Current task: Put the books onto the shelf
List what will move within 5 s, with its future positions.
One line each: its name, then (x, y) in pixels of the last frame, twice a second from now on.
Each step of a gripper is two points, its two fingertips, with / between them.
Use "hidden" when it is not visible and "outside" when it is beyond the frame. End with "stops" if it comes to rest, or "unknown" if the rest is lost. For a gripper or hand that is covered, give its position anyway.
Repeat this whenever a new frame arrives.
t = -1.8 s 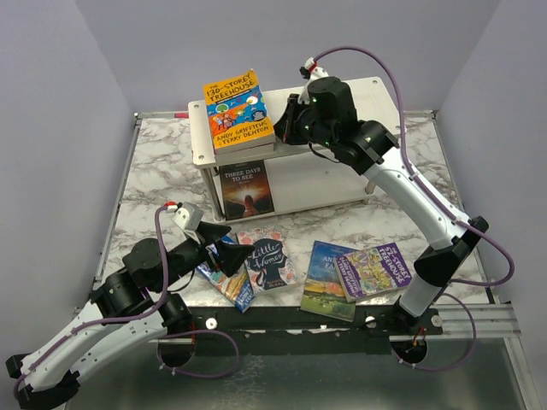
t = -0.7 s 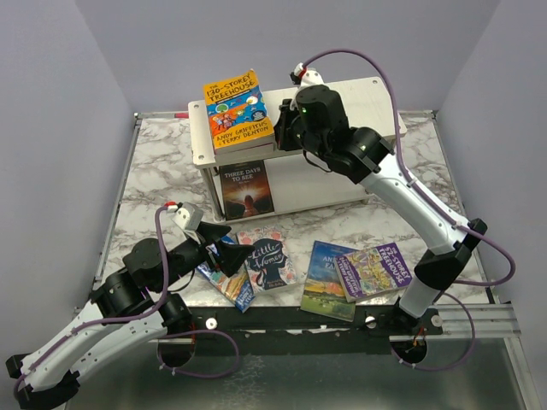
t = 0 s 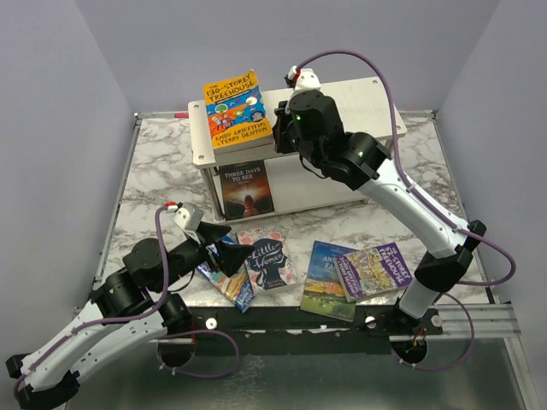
floral Little Women book: (267, 259) (267, 259) (267, 259) (267, 259) (265, 259) (261, 259) (264, 255) (270, 247) (274, 240) (277, 233) (284, 228)
robot's left gripper: (232, 228)/(254, 246) (233, 229)/(257, 242) (240, 251)/(266, 249) (236, 276)/(258, 264) (250, 275)/(267, 260) (255, 276)/(264, 266) (257, 274)/(260, 271) (267, 263)/(270, 260) (276, 255)/(278, 253) (278, 249)/(278, 247) (276, 246)/(277, 244)
robot's right gripper: (273, 130)/(273, 130) (306, 152)/(315, 151) (318, 223)/(339, 219) (296, 260)/(315, 258) (280, 267)/(291, 267) (279, 273)/(281, 273) (281, 272)/(285, 272) (290, 262)/(301, 261) (295, 268)/(301, 269) (296, 262)/(295, 262) (293, 256)/(293, 256)

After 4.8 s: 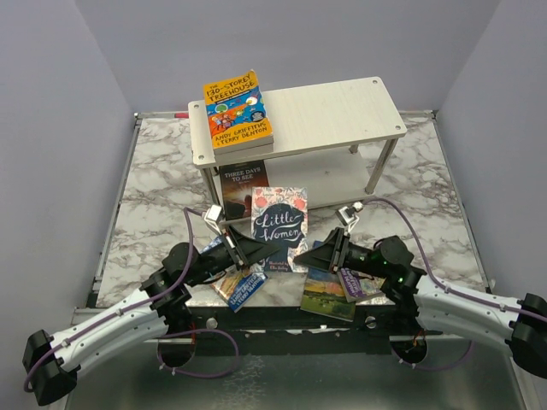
floral Little Women book: (279, 229) (291, 227) (301, 216) (307, 173) (312, 130) (316, 106) (317, 102) (300, 110) stops
robot's left gripper: (277, 248)/(278, 246) (275, 246)/(277, 244) (257, 252)/(270, 247) (248, 238)/(266, 241) (245, 232)/(267, 243) (245, 234)/(267, 250) (249, 240)/(268, 258) stops
robot's right gripper: (295, 259)/(294, 259) (295, 254)/(295, 254) (316, 250)/(318, 250) (344, 230)/(347, 228) (322, 180)/(327, 178) (325, 133)/(330, 132) (330, 123)/(332, 125) (316, 124)/(318, 126) (317, 123)/(323, 128) (324, 112)/(345, 118) (319, 112)/(343, 115)

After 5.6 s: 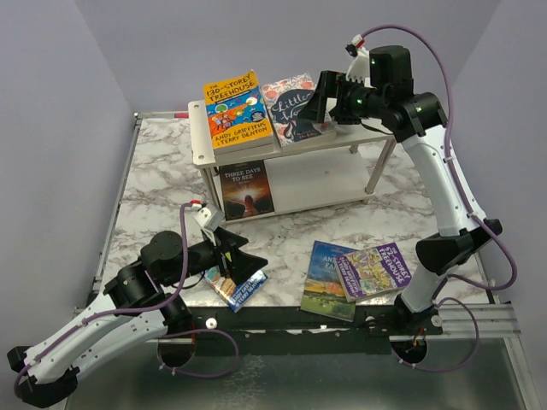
purple 52-Storey Treehouse book: (373, 272) (373, 272) (373, 272) (373, 272) (373, 272) (371, 273) (367, 274) (364, 276) (352, 286) (347, 290) (346, 292)
robot's left gripper: (249, 241)/(267, 260) (249, 241)/(267, 260) (249, 241)/(267, 260) (249, 240)/(267, 259) (253, 242)/(274, 258) (263, 245)/(283, 259) (266, 249)/(285, 260) (266, 249)/(286, 260) (269, 253)/(290, 262) (277, 256)/(297, 263) (279, 255)/(299, 262)
robot's right gripper: (298, 116)/(323, 117) (291, 118)/(317, 117) (292, 126)/(318, 124) (313, 132)/(342, 130) (342, 191)/(371, 193) (369, 226)/(395, 244) (390, 231)/(411, 252) (375, 237)/(395, 258) (354, 238)/(370, 255) (356, 227)/(375, 243) (366, 248)/(389, 266)

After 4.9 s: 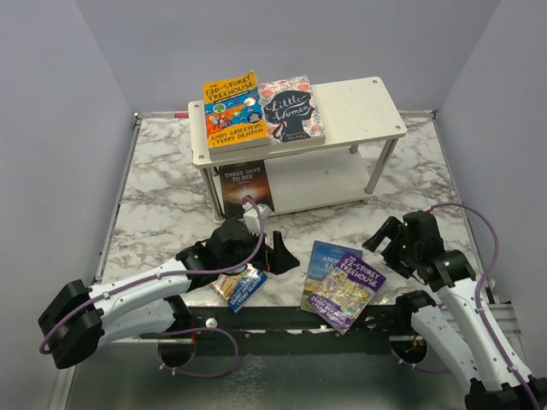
purple 52-Storey Treehouse book: (346, 292) (346, 292) (346, 292) (336, 289) (324, 286) (316, 284) (316, 283) (317, 280) (315, 271) (308, 255) (304, 248)
robot's left gripper: (279, 255)/(299, 262) (279, 256)/(299, 263) (278, 257)/(298, 263) (278, 260)/(298, 266) (281, 268)/(302, 271) (288, 269)/(308, 269) (302, 275)/(313, 273) (307, 274)/(310, 273) (305, 260)/(308, 259) (292, 242)/(294, 242) (289, 236)/(290, 236)
robot's right gripper: (366, 244)/(387, 262) (360, 263)/(386, 280) (352, 273)/(378, 291) (335, 270)/(361, 285) (323, 259)/(340, 268) (321, 261)/(335, 269) (325, 265)/(336, 271) (327, 265)/(340, 273) (323, 260)/(336, 263) (318, 269)/(321, 262) (321, 273)/(319, 265)

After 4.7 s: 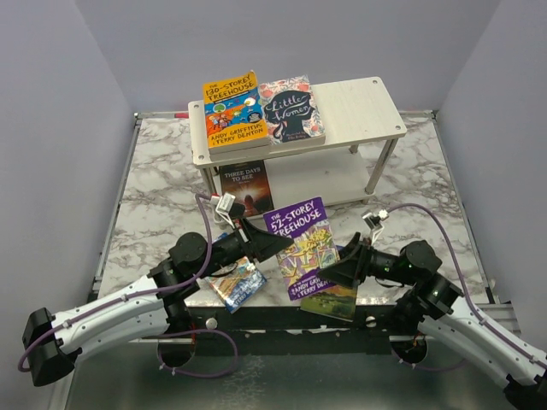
purple 52-Storey Treehouse book: (305, 249) (304, 248) (303, 247) (310, 225) (318, 156) (308, 89) (300, 72) (294, 87) (289, 97) (291, 103) (293, 103)
robot's left gripper: (290, 237)/(291, 238) (288, 235)/(289, 236) (285, 234)/(289, 236) (263, 227)/(279, 232) (232, 217)/(255, 227) (231, 223)/(256, 237) (235, 232)/(260, 248) stops
robot's right gripper: (317, 272)/(318, 263) (321, 272)/(320, 267) (320, 269)/(320, 267) (327, 249)/(328, 247) (328, 188)/(330, 186) (303, 122)/(307, 120) (313, 94)/(315, 95) (306, 107)/(308, 109) (301, 117)/(303, 119) (300, 114)/(307, 121) (310, 110)/(323, 115)

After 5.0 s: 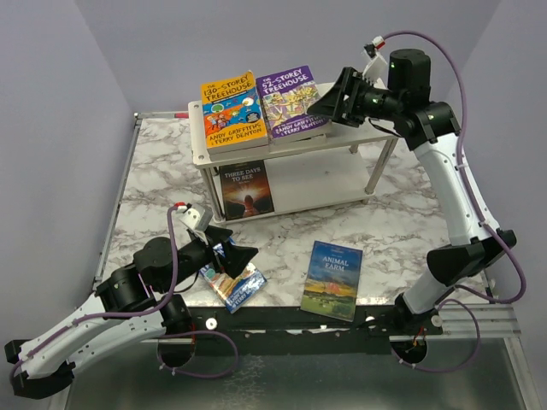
blue-green Animal Farm book: (332, 280) (332, 280) (332, 280) (332, 280) (332, 280) (332, 280) (332, 280) (332, 280) (325, 280) (320, 277) (321, 277)
robot's left gripper: (233, 231)/(257, 248) (233, 231)/(257, 248) (233, 231)/(257, 248) (233, 231)/(257, 248) (236, 232)/(261, 247) (259, 245)/(283, 257) (278, 265)/(302, 274) (284, 268)/(309, 273) (295, 264)/(320, 267) (297, 259)/(319, 261) (294, 264)/(300, 264)
robot's right gripper: (310, 110)/(322, 115) (331, 97)/(344, 99) (320, 104)/(328, 105) (314, 108)/(318, 109) (333, 118)/(352, 119) (351, 204)/(372, 207) (353, 246)/(373, 257) (350, 262)/(369, 275) (340, 263)/(349, 270) (342, 266)/(344, 268) (341, 262)/(341, 262)

